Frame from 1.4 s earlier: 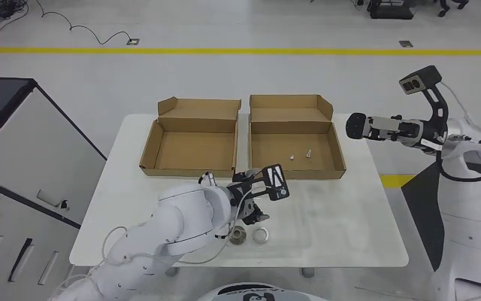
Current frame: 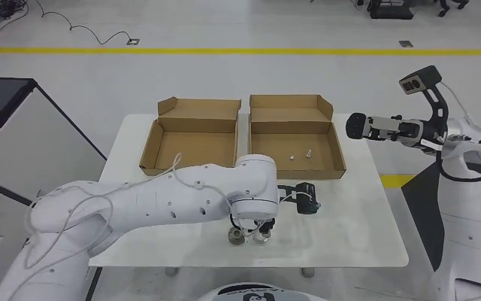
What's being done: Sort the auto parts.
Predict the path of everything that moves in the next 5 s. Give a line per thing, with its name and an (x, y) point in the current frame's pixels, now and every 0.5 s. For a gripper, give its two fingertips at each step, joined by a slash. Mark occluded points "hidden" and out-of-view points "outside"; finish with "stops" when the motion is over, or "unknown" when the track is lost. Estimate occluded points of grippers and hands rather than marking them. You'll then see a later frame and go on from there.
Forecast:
large silver ring: (260, 236) (260, 236) (260, 236) (260, 236) (260, 236) (260, 236) (260, 236) (260, 235) (261, 228) (260, 219) (258, 209)
robot's left gripper: (265, 189)/(266, 240) (265, 204)/(264, 238) (266, 215)/(265, 241) (262, 216)/(262, 240) (259, 217)/(259, 238) (258, 217)/(259, 236) (260, 221)/(260, 237) (260, 223)/(260, 236) (261, 225)/(261, 226) (261, 205)/(261, 206) (256, 189)/(256, 190)

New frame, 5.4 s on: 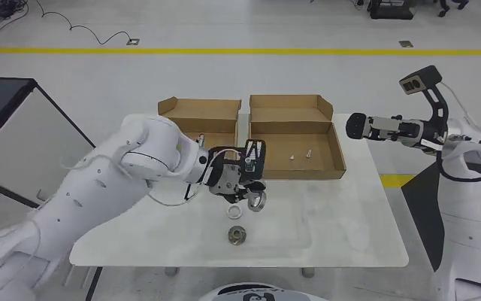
large silver ring: (257, 201) (257, 202) (256, 202) (241, 214) (235, 217) (195, 217) (166, 194) (191, 186) (187, 176) (153, 165) (164, 167)
robot's left gripper: (262, 193)/(262, 194) (263, 194)/(263, 195) (265, 191)/(265, 192) (260, 197)/(259, 199) (251, 198)/(250, 200) (216, 194)/(215, 196) (188, 171)/(187, 173) (223, 164)/(222, 165) (198, 154)/(196, 155) (181, 146)/(180, 147) (209, 159)/(208, 160)

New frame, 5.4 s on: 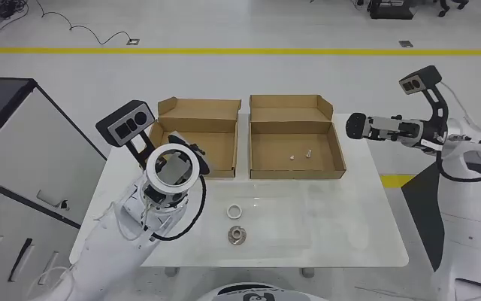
large silver ring: (173, 169) (206, 151) (240, 134) (274, 117) (275, 94) (271, 121) (260, 123) (249, 131) (236, 140) (226, 144) (218, 147)
robot's left gripper: (193, 151)/(192, 152) (193, 151)/(192, 152) (251, 125)/(250, 126) (279, 108)/(279, 108) (274, 88)/(274, 88) (267, 118)/(267, 118) (260, 118)/(260, 118) (242, 132)/(242, 132) (225, 133)/(226, 133) (214, 138)/(215, 138) (212, 148)/(212, 148)

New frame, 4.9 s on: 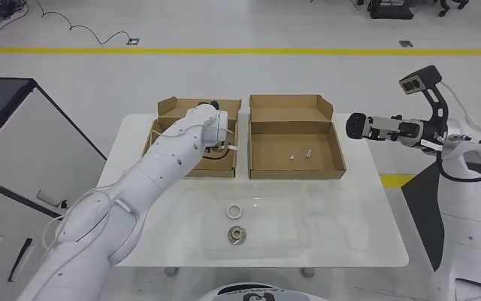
robot's left gripper: (211, 146)/(211, 146) (210, 155)/(211, 155) (196, 154)/(222, 157) (183, 141)/(221, 143) (184, 123)/(226, 136) (196, 131)/(240, 157) (196, 131)/(240, 157) (216, 133)/(239, 175) (232, 147)/(241, 195) (239, 160)/(243, 210) (244, 186)/(244, 237)

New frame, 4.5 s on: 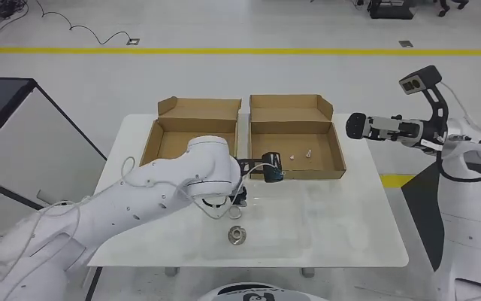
dark metal flange: (237, 236) (237, 236) (237, 236) (237, 235) (237, 234) (237, 234) (237, 233) (237, 231) (237, 230) (238, 227) (239, 223)
robot's left gripper: (239, 160)/(243, 210) (244, 186)/(244, 237) (245, 193)/(245, 243) (242, 200)/(242, 246) (240, 214)/(240, 247) (239, 221)/(240, 245) (238, 215)/(240, 235) (237, 219)/(239, 239) (236, 219)/(238, 239) (237, 222)/(239, 237) (237, 221)/(238, 229)

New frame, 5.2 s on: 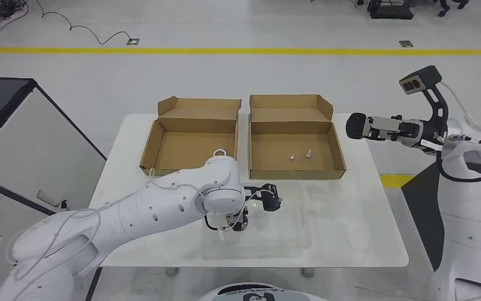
dark metal flange: (239, 222) (240, 210) (237, 190) (222, 190) (229, 185) (234, 179) (236, 174) (229, 168) (218, 161) (193, 145) (185, 140)
robot's left gripper: (239, 218)/(239, 225) (239, 205)/(239, 213) (238, 185)/(237, 193) (224, 184)/(223, 193) (226, 183)/(224, 192) (236, 173)/(235, 183) (234, 166)/(233, 176) (232, 165)/(230, 176) (217, 153)/(214, 164) (190, 136)/(183, 148) (186, 132)/(178, 145)

